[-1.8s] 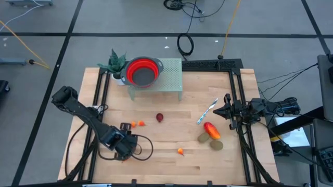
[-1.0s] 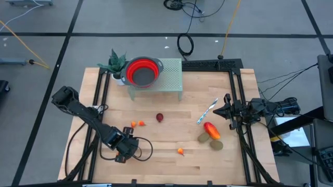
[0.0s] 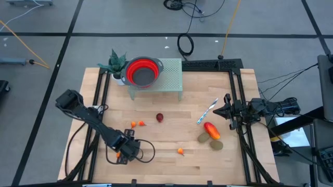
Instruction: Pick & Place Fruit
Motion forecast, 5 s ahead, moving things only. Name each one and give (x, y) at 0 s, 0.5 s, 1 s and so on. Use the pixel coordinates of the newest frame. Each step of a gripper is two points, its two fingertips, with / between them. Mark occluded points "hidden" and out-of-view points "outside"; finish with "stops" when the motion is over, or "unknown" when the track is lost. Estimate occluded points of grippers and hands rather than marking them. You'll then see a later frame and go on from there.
dark red pomegranate: hidden hidden hidden (138, 138) (150, 135) (158, 130) (159, 126) (151, 122) (142, 121) (138, 123) (140, 124)
robot's left gripper: (132, 144)/(130, 153) (134, 144)/(132, 152) (134, 142)/(133, 150) (138, 136)/(138, 142) (152, 131)/(152, 138) (161, 125)/(159, 132) (163, 125)/(161, 131) (153, 120)/(148, 125) (142, 119)/(135, 124) (141, 120)/(134, 126) (137, 125)/(131, 133)

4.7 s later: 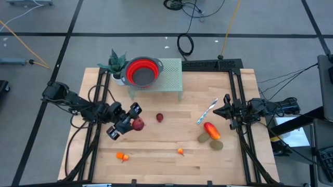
dark red pomegranate: (138, 124) (141, 124) (144, 124) (151, 120) (155, 113) (156, 109) (158, 106) (158, 105) (152, 93) (150, 82) (148, 70)
robot's left gripper: (140, 121)/(134, 129) (135, 126)/(129, 135) (142, 123)/(136, 131) (157, 121)/(155, 128) (154, 110)/(156, 117) (156, 104)/(159, 111) (157, 103)/(160, 110) (157, 102)/(160, 110) (150, 89)/(156, 96) (148, 77)/(154, 83) (146, 66)/(152, 72)

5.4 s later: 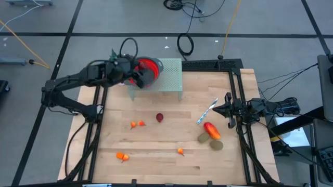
dark red pomegranate: (140, 66) (138, 68) (138, 71) (139, 75) stops
robot's left gripper: (141, 63)/(147, 68) (138, 64)/(143, 68) (139, 69)/(144, 73) (138, 74)/(143, 77) (138, 73)/(143, 77) (138, 72)/(145, 77) (140, 62)/(147, 67) (143, 69)/(147, 73) (146, 89)/(148, 91) (147, 108)/(147, 108) (143, 122)/(143, 122)

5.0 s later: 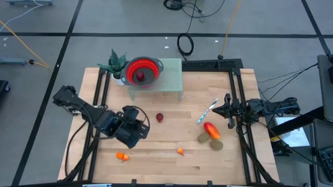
robot's left gripper: (143, 122)/(143, 122) (133, 139)/(133, 139) (117, 152)/(117, 152) (110, 158)/(110, 158) (115, 154)/(115, 155) (119, 147)/(117, 157) (122, 148)/(120, 162) (121, 148)/(118, 161) (122, 150)/(119, 161) (121, 152)/(119, 160) (116, 155)/(115, 159)

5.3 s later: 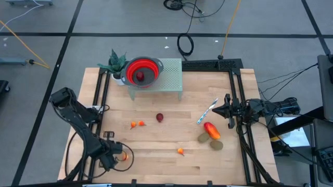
orange fruit piece: hidden hidden (134, 123) (140, 125) (145, 137) (165, 138) (172, 139) (163, 145) (159, 144) (154, 124) (149, 113)
robot's left gripper: (109, 146)/(109, 150) (119, 127)/(121, 131) (135, 121)/(138, 124) (140, 122)/(143, 124) (144, 137)/(147, 137) (169, 139)/(170, 141) (176, 139)/(174, 143) (166, 144)/(162, 149) (162, 146)/(157, 150) (156, 121)/(151, 127) (151, 105)/(147, 111)

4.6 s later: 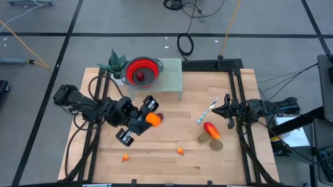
orange fruit piece: (153, 119) (149, 111) (171, 124) (169, 130) (159, 126) (151, 107) (148, 83) (142, 62) (145, 58) (146, 65) (142, 69)
robot's left gripper: (156, 116)/(152, 122) (151, 106)/(147, 112) (177, 124)/(176, 129) (170, 131)/(172, 133) (159, 129)/(161, 131) (152, 105)/(154, 108) (148, 81)/(151, 83) (141, 59)/(144, 62) (144, 56)/(147, 59) (146, 67)/(148, 70) (139, 66)/(140, 69)

